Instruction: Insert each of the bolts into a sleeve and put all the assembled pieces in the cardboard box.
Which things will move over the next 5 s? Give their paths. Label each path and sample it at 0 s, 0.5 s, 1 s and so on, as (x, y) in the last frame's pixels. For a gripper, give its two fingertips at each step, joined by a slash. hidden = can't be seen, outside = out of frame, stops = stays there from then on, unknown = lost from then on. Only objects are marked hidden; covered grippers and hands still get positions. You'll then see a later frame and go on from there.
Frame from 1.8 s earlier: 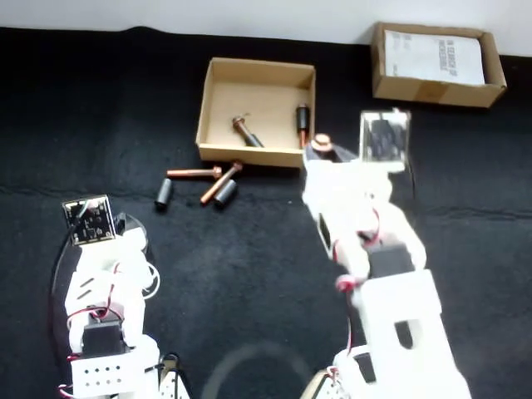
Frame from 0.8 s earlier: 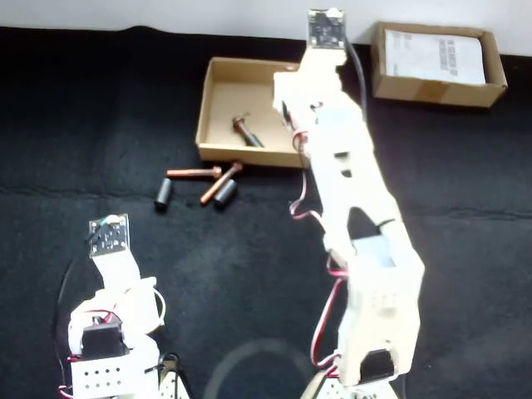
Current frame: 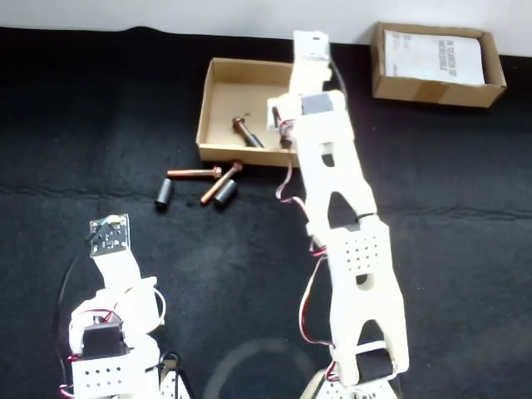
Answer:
left gripper: (116, 262)/(123, 261) (116, 262)/(123, 261) (116, 262)/(123, 261) (116, 258)/(122, 257) (112, 244)/(119, 243) (108, 227)/(115, 225) (110, 231)/(118, 229) (110, 246)/(118, 245) (104, 249)/(112, 247) (98, 253)/(106, 250) (92, 255)/(100, 252)
right gripper: (281, 126)/(297, 124) (268, 128)/(284, 125) (261, 121)/(280, 117) (267, 104)/(290, 101) (276, 108)/(299, 105) (276, 143)/(299, 141) (262, 176)/(284, 177) (243, 182)/(263, 186) (235, 187)/(254, 191) (227, 192)/(246, 197) (220, 195)/(238, 201)

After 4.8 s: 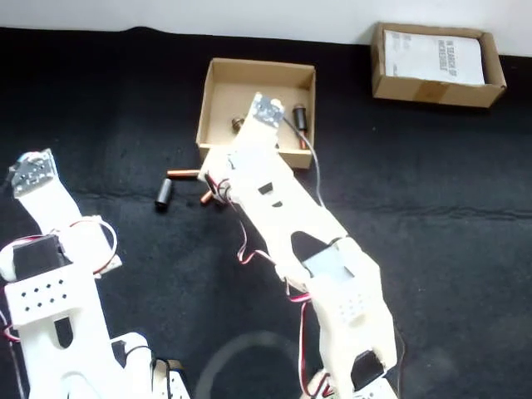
black sleeve: (225, 193) (218, 199) (210, 206) (203, 212) (203, 212) hidden hidden hidden hidden hidden hidden
left gripper: (94, 254)/(102, 251) (89, 256)/(97, 253) (83, 258)/(92, 255) (78, 260)/(86, 257) (76, 262)/(84, 259) (76, 262)/(84, 259) (76, 263)/(85, 259) (80, 266)/(88, 263) (81, 265)/(89, 262) (108, 263)/(116, 260) (131, 253)/(141, 252)
right gripper: (222, 195)/(240, 200) (216, 196)/(234, 203) (210, 198)/(228, 206) (205, 200)/(222, 209) (196, 205)/(214, 215) (185, 215)/(205, 225) (189, 209)/(208, 219) (193, 209)/(208, 217) (204, 194)/(219, 201) (291, 141)/(306, 148) (416, 142)/(431, 152)

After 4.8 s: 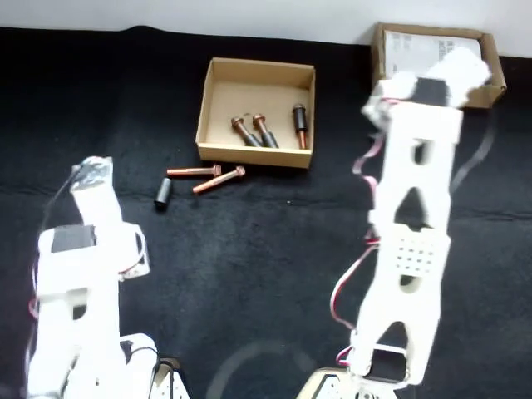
left gripper: (125, 266)/(135, 264) (140, 233)/(150, 234) (174, 210)/(189, 219) (205, 188)/(223, 204) (219, 172)/(237, 192) (225, 173)/(235, 186) (228, 176)/(236, 189) (229, 169)/(237, 181) (229, 159)/(238, 169) (225, 152)/(236, 161) (209, 157)/(221, 165)
right gripper: (378, 133)/(393, 141) (474, 156)/(487, 168) outside outside outside outside outside outside outside (497, 194)/(508, 207) (416, 130)/(432, 138)

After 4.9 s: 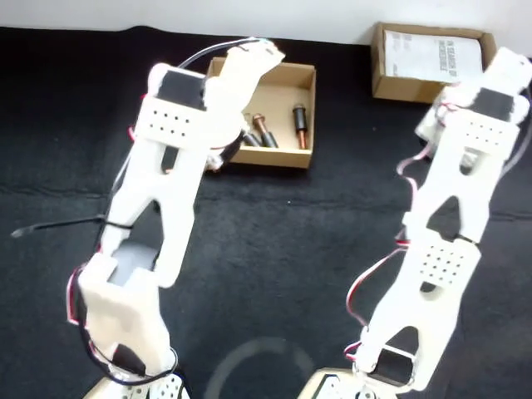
black sleeve: hidden hidden hidden hidden hidden (239, 215) (249, 200) (249, 203) (249, 204) (253, 204) (260, 201)
copper bolt: hidden (191, 183) (165, 209) hidden hidden (195, 193) (227, 187) (281, 181) (239, 150) (251, 150) (253, 150)
left gripper: (213, 154)/(224, 162) (193, 169)/(208, 177) (165, 193)/(182, 199) (133, 214)/(152, 219) (153, 196)/(174, 199) (174, 178)/(195, 180) (210, 175)/(231, 176) (276, 170)/(296, 181) (230, 143)/(251, 149) (243, 142)/(263, 149) (247, 144)/(269, 148)
right gripper: (431, 140)/(446, 149) (356, 90)/(375, 93) (279, 181)/(299, 178) (271, 253)/(288, 244) (249, 234)/(268, 225) (227, 216)/(248, 205) (236, 202)/(258, 189) (237, 205)/(257, 192) (238, 206)/(255, 193) (242, 206)/(262, 193) (250, 203)/(269, 189)

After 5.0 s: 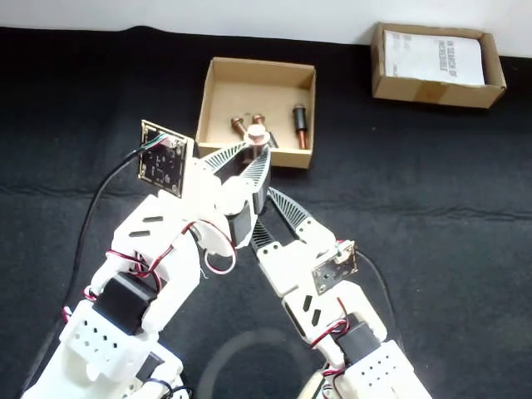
black sleeve: (260, 201) (259, 201) (260, 204) hidden hidden hidden (249, 232) (249, 232) (249, 232) (249, 232) hidden
copper bolt: (253, 150) (252, 148) (255, 164) (266, 211) (282, 221) (293, 232) (303, 246) (310, 272) (310, 289) stops
left gripper: (247, 144)/(269, 148) (245, 143)/(265, 148) (249, 155)/(268, 161) (255, 194)/(274, 206) (243, 202)/(269, 213) (185, 197)/(212, 196) (137, 201)/(165, 192) (131, 235)/(155, 230) (122, 245)/(147, 237) (111, 241)/(135, 230) (107, 233)/(130, 223)
right gripper: (250, 203)/(269, 189) (249, 203)/(269, 189) (251, 204)/(269, 190) (255, 198)/(270, 188) (265, 198)/(274, 195) (277, 217)/(291, 215) (287, 238)/(305, 235) (292, 245)/(309, 240) (279, 227)/(299, 219) (252, 227)/(273, 215) (244, 237)/(262, 221)

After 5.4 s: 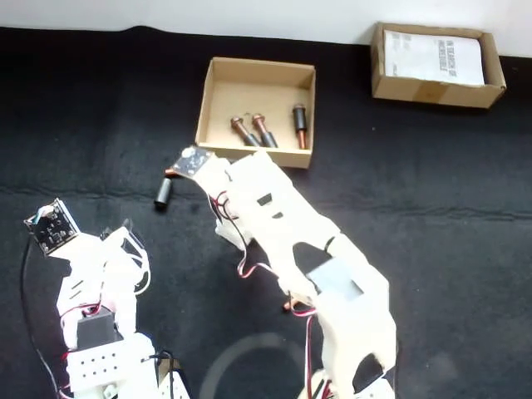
left gripper: (106, 230)/(129, 219) (102, 231)/(124, 219) (108, 234)/(130, 224) (122, 248)/(147, 242) (135, 263)/(159, 265) (166, 249)/(188, 258) (222, 226)/(241, 240) (275, 243)/(291, 259) (290, 251)/(306, 265) (299, 264)/(313, 281) (314, 270)/(327, 288)
right gripper: (243, 243)/(258, 224) (251, 226)/(262, 211) (309, 187)/(325, 180) (434, 202)/(452, 208) (501, 268)/(515, 282) outside outside outside outside outside outside

